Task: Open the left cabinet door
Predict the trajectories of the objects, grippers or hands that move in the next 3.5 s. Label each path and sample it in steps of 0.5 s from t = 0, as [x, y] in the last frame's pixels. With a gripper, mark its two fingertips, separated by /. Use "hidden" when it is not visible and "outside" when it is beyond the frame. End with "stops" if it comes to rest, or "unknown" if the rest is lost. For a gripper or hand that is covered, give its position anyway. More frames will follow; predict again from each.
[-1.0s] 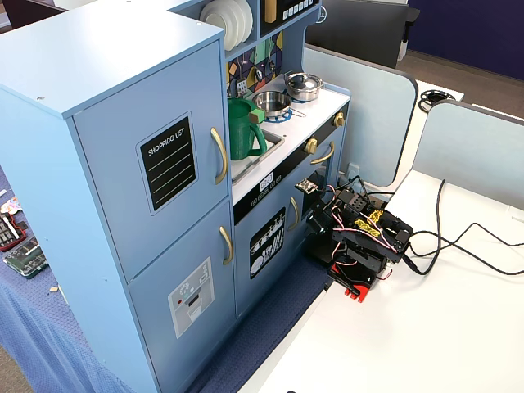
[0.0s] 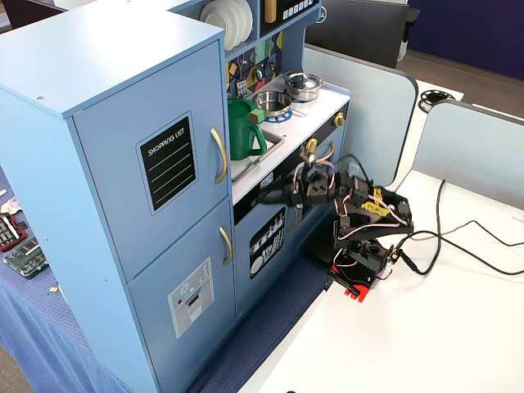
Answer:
blue cabinet door with shopping list: [163, 160] [164, 161] [165, 162] [182, 172] [184, 174] [186, 175] [192, 183] [195, 192]
gripper: [258, 190]/[257, 194] [230, 159]/[228, 168] [216, 165]/[216, 175] [249, 181]/[254, 191] [270, 170]/[272, 176] [240, 170]/[240, 171] [243, 207]/[243, 208] [244, 197]/[244, 197]

